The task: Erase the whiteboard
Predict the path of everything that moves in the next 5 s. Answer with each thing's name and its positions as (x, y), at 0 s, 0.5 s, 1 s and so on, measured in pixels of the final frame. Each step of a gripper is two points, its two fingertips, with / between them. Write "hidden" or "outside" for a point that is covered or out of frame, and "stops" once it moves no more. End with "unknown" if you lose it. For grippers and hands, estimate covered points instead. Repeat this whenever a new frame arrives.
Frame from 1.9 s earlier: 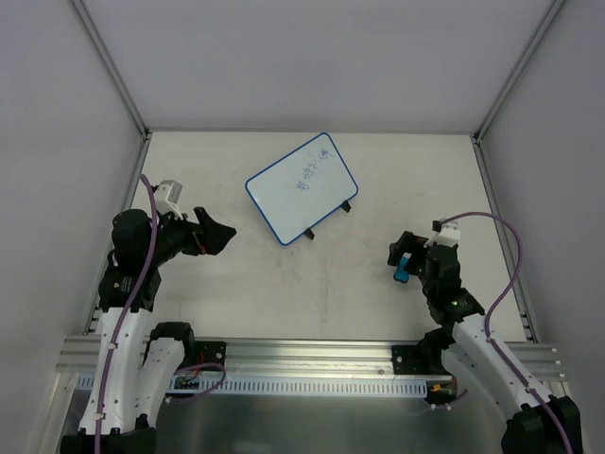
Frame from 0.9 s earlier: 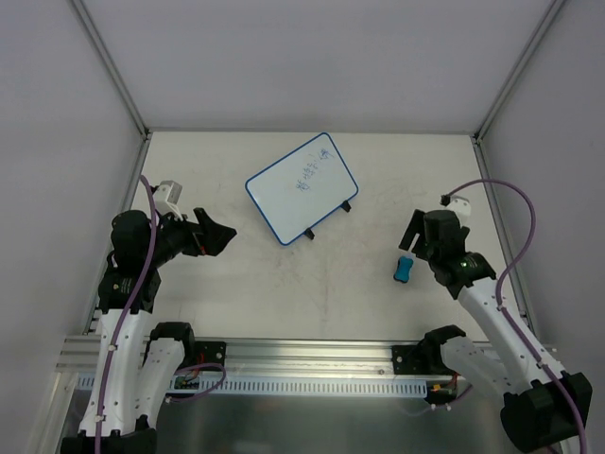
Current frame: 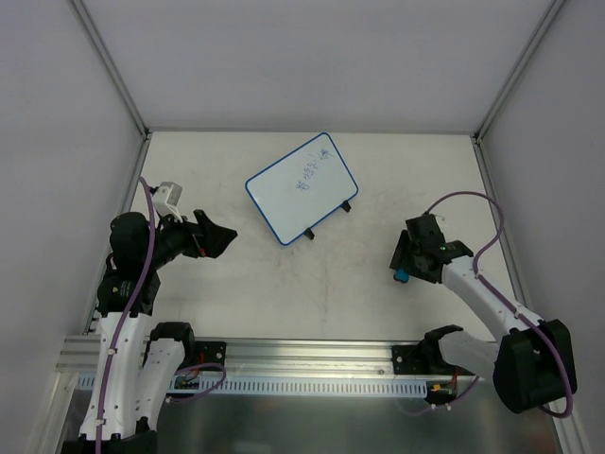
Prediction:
blue bone-shaped eraser: (403, 270) (403, 270) (403, 270) (403, 270) (403, 267) (400, 249) (384, 221) (369, 203) (353, 188) (334, 183) (320, 185)
left gripper: (237, 232)/(232, 238) (237, 232)/(232, 238) (238, 232)/(232, 239) (238, 233)/(233, 239) (238, 233)/(233, 239) (246, 233)/(238, 242) (252, 219)/(244, 228) (265, 214)/(258, 221) (271, 203)/(265, 212) (276, 205)/(270, 211) (275, 204)/(271, 209)
right gripper: (391, 269)/(414, 276) (389, 270)/(415, 278) (390, 268)/(415, 275) (392, 267)/(413, 272) (396, 265)/(411, 269) (393, 247)/(407, 250) (380, 220)/(393, 223) (365, 201)/(378, 205) (349, 186)/(361, 191) (332, 185)/(342, 182) (318, 187)/(328, 182)

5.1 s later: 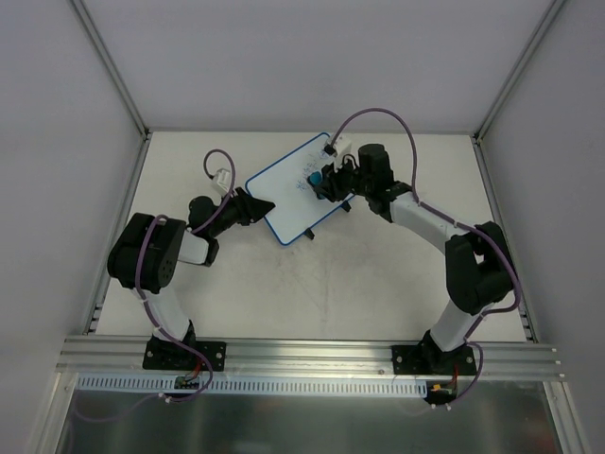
blue bone-shaped eraser: (318, 185) (309, 181) (299, 190) (286, 198) (288, 180) (298, 164) (292, 175) (282, 188) (288, 190) (317, 186) (314, 186)
right gripper: (316, 188)/(325, 183) (306, 184)/(316, 178) (296, 194)/(306, 187) (284, 200)/(293, 194) (284, 182)/(295, 176) (294, 167)/(304, 161) (288, 177)/(298, 172) (278, 190)/(288, 185) (284, 191)/(294, 187) (313, 185)/(324, 184) (310, 185)/(321, 185)

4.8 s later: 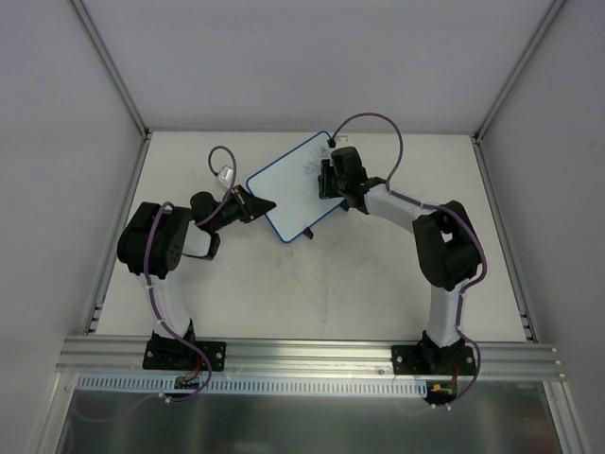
blue bone-shaped eraser: (324, 186) (300, 186) (292, 182) (309, 176) (320, 178) (310, 178) (294, 173) (306, 168) (323, 168) (334, 172) (319, 165)
right gripper: (320, 185)/(331, 185) (295, 185)/(307, 184) (288, 182)/(299, 180) (304, 175)/(315, 175) (316, 177)/(327, 178) (305, 177)/(317, 177) (290, 174)/(300, 172) (302, 168)/(313, 167) (319, 167)/(330, 169) (329, 170)/(340, 174) (314, 165)/(325, 166)

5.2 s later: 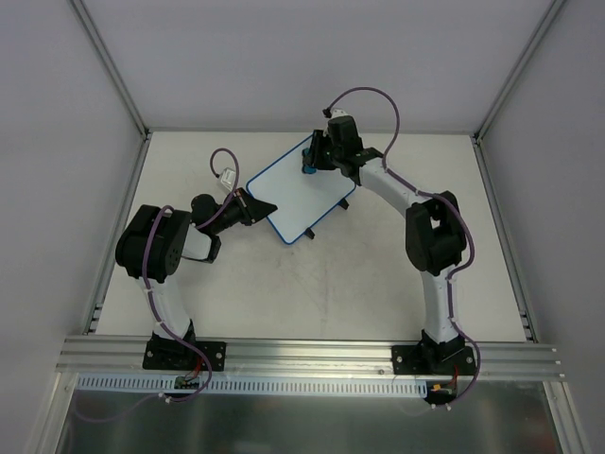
blue bone-shaped eraser: (309, 161) (306, 159) (323, 155) (335, 165) (332, 160) (317, 147) (322, 155) (343, 184) (371, 197) (384, 218) (385, 229)
right gripper: (304, 161)/(316, 161) (301, 159)/(312, 159) (319, 154)/(330, 156) (331, 163)/(342, 167) (327, 158)/(338, 162) (312, 146)/(324, 148) (317, 154)/(329, 156) (338, 183)/(350, 185) (365, 196)/(377, 197) (378, 216)/(391, 217) (375, 228)/(396, 228)

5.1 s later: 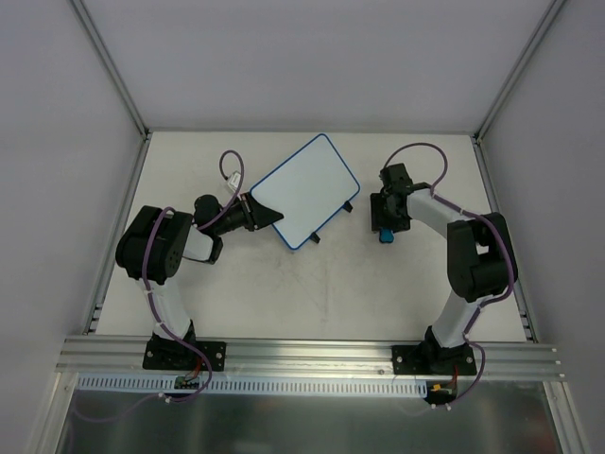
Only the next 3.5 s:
left gripper: (284, 216)/(280, 219) (285, 219)/(278, 224) (278, 221)/(270, 228) (262, 219)/(254, 228) (246, 222)/(240, 235) (242, 240)/(233, 262) stops
right gripper: (374, 230)/(397, 230) (372, 230)/(398, 230) (376, 225)/(398, 225) (382, 230)/(400, 231) (388, 256)/(406, 259) (391, 273)/(408, 278) stops

